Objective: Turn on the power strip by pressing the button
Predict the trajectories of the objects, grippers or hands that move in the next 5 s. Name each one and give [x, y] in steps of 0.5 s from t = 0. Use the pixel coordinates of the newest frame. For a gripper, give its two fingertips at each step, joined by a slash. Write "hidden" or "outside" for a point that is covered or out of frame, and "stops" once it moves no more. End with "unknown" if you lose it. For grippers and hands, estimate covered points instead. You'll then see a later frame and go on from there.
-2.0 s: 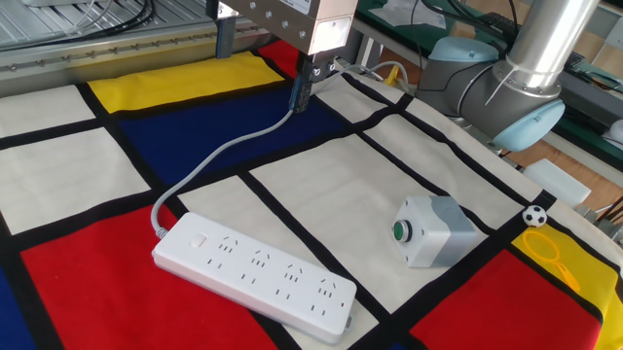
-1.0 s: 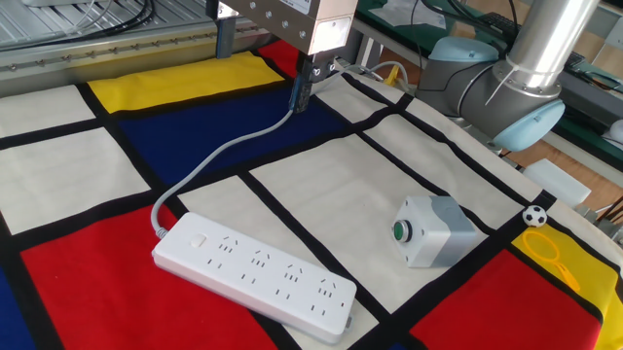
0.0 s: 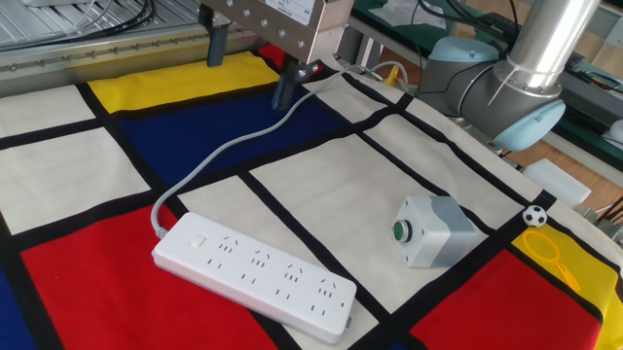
robot gripper: [214, 65]/[279, 109] [231, 80]/[259, 100] [240, 90]/[250, 97] [240, 92]/[250, 98] [244, 95]/[254, 101] [251, 102]/[261, 108] [258, 111]/[268, 117] [266, 119]/[277, 124] [269, 117]/[278, 122] [272, 112]/[281, 116] [273, 109]/[283, 114]

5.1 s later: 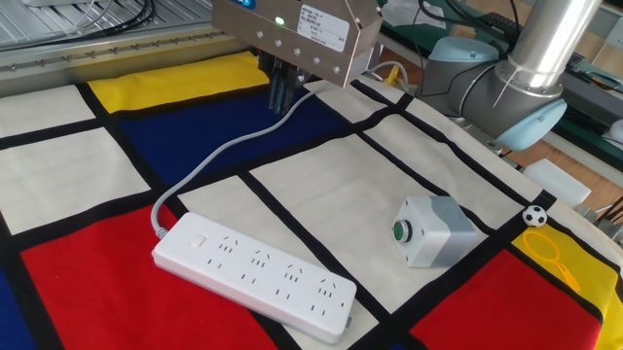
robot gripper: [274, 109]/[283, 114] [272, 108]/[282, 113] [266, 115]/[277, 119] [224, 135]/[235, 140] [189, 155]/[201, 159] [161, 181]/[175, 186] [139, 202]/[159, 210] [138, 205]/[164, 217] [139, 206]/[178, 225] [140, 206]/[179, 226] [143, 207]/[182, 228]

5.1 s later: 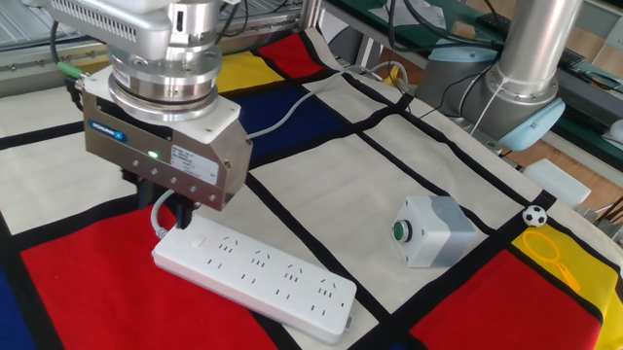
robot gripper: [144, 207]/[183, 228] [149, 202]/[205, 227] [149, 202]/[205, 227] [142, 209]/[199, 235] [149, 211]/[199, 235] [153, 215]/[197, 237] [152, 220]/[190, 240] [147, 220]/[185, 242] [146, 219]/[184, 242] [149, 217]/[187, 240] [152, 217]/[189, 238]

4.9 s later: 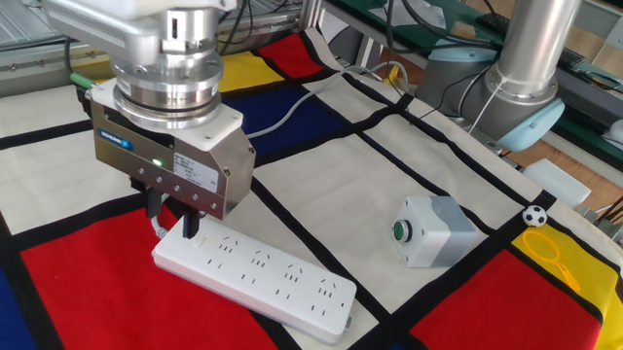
robot gripper: [152, 217]/[189, 238] [152, 212]/[194, 236] [152, 204]/[201, 232] [156, 202]/[206, 229] [159, 195]/[208, 222] [152, 202]/[203, 230] [146, 207]/[197, 235] [142, 211]/[194, 239] [141, 213]/[193, 241] stops

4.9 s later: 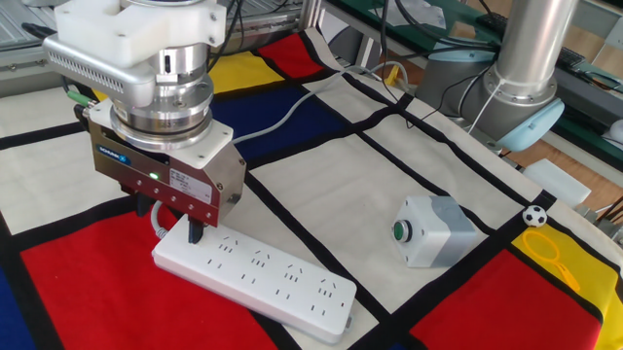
robot gripper: [142, 216]/[194, 244] [143, 217]/[195, 245] [143, 218]/[195, 246] [142, 218]/[195, 246] [142, 219]/[195, 247] [142, 219]/[195, 247] [142, 219]/[195, 247] [144, 218]/[196, 245] [145, 212]/[196, 239] [144, 202]/[197, 227] [142, 200]/[195, 225]

